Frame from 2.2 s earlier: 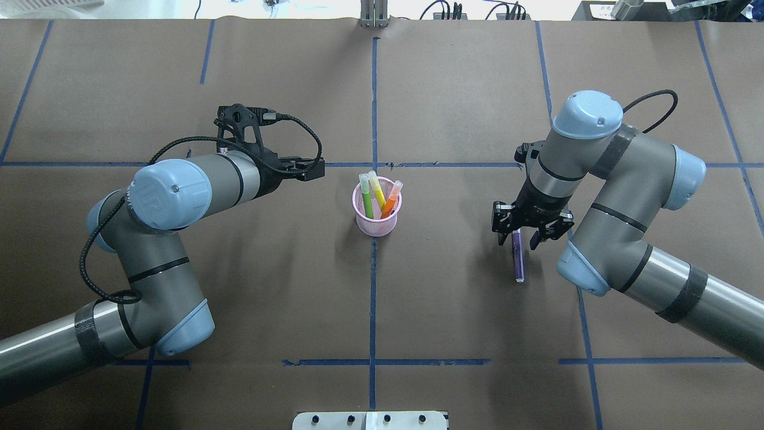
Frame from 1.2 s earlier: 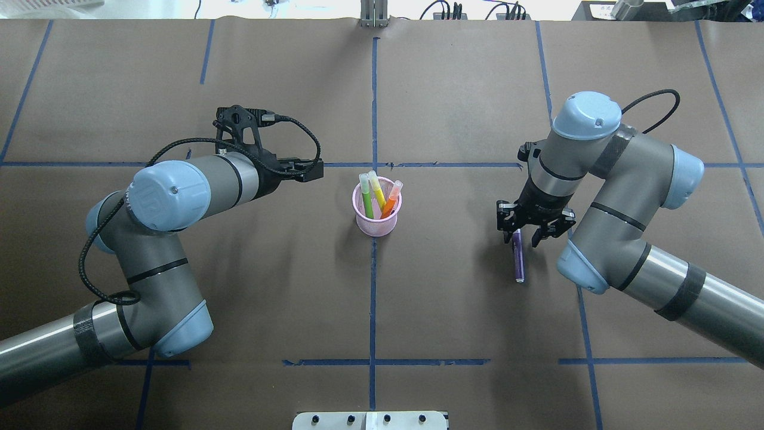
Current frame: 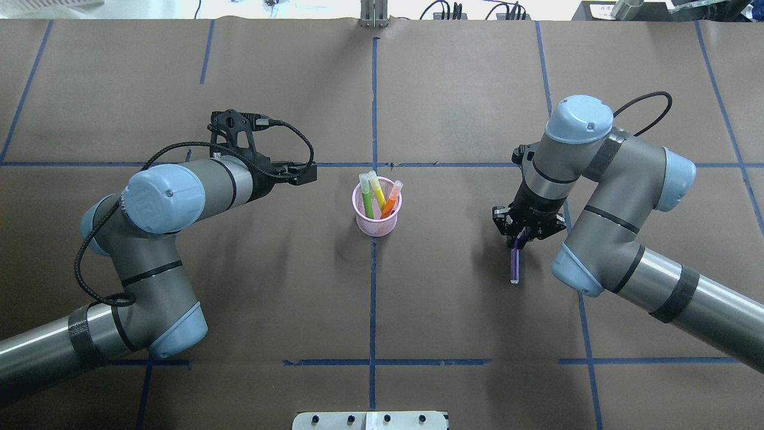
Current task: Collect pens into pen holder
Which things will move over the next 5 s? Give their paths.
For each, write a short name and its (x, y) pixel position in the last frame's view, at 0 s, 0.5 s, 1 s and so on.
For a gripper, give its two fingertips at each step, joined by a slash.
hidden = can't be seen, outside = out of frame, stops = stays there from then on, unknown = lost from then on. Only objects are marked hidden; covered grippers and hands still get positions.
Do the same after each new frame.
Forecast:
purple highlighter pen: (514, 254) (510, 247) (491, 226) (443, 192) (413, 180) (403, 174) hidden hidden (389, 180) hidden hidden
robot's right gripper: (510, 246)/(517, 247) (504, 237)/(512, 237) (479, 206)/(487, 207) (438, 174)/(446, 176) (411, 170)/(420, 173) (401, 166)/(410, 168) (394, 170)/(404, 172) (390, 173)/(399, 175) (381, 175)/(390, 177) (374, 176)/(397, 180) (360, 165)/(411, 177)

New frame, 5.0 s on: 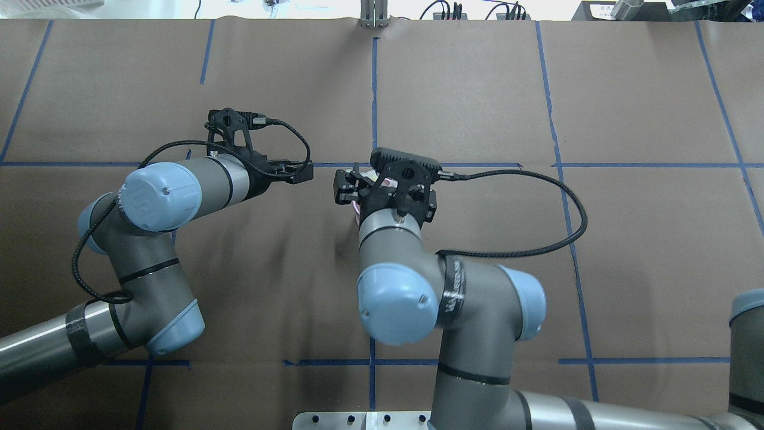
robot's left gripper: (268, 162)/(308, 166) (213, 160)/(253, 168) (109, 135)/(149, 149) outside/(11, 113) outside outside outside outside stops
robot's right gripper: (359, 167)/(410, 179) (415, 130)/(466, 139) (520, 93)/(572, 100) (641, 87)/(694, 85) (706, 107)/(760, 99) (744, 141)/outside (763, 165)/outside outside outside outside outside

